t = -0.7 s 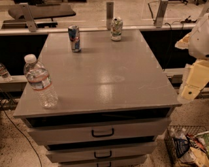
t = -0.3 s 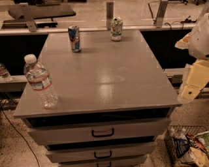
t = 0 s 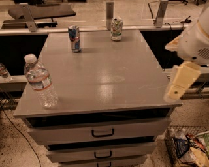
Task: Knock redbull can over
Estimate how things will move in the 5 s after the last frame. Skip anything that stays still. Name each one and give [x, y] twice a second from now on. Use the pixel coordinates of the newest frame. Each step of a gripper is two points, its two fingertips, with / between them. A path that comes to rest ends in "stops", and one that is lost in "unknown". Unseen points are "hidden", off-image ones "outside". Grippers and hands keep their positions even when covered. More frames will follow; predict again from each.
blue and silver Red Bull can: [74, 39] [74, 39] [74, 39] [74, 39] [74, 39] [74, 39] [74, 39] [74, 39] [76, 37] [78, 34] [83, 28]
robot gripper: [169, 99]/[166, 48] [129, 88]/[132, 43] [109, 80]/[116, 39] [99, 74]/[109, 34] [91, 69]/[103, 33] [83, 64]/[98, 32] [75, 58]/[91, 31] [67, 51]/[83, 29] [66, 42]/[75, 30] [68, 35]/[72, 30] [73, 30]/[77, 25]

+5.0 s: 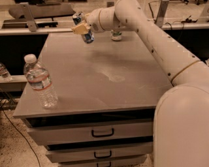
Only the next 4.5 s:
blue and silver Red Bull can: [83, 28] [90, 33] [95, 44] [97, 55] [96, 59] [95, 61] [92, 62] [90, 64] stops
robot gripper: [73, 30]/[77, 25] [80, 38]/[84, 32] [86, 50]/[88, 43] [88, 61]/[91, 53] [87, 65]/[89, 57] [85, 68]/[89, 54] [86, 70]/[93, 49] [91, 69]/[100, 44] [98, 67]/[107, 41] [109, 62]/[118, 35]

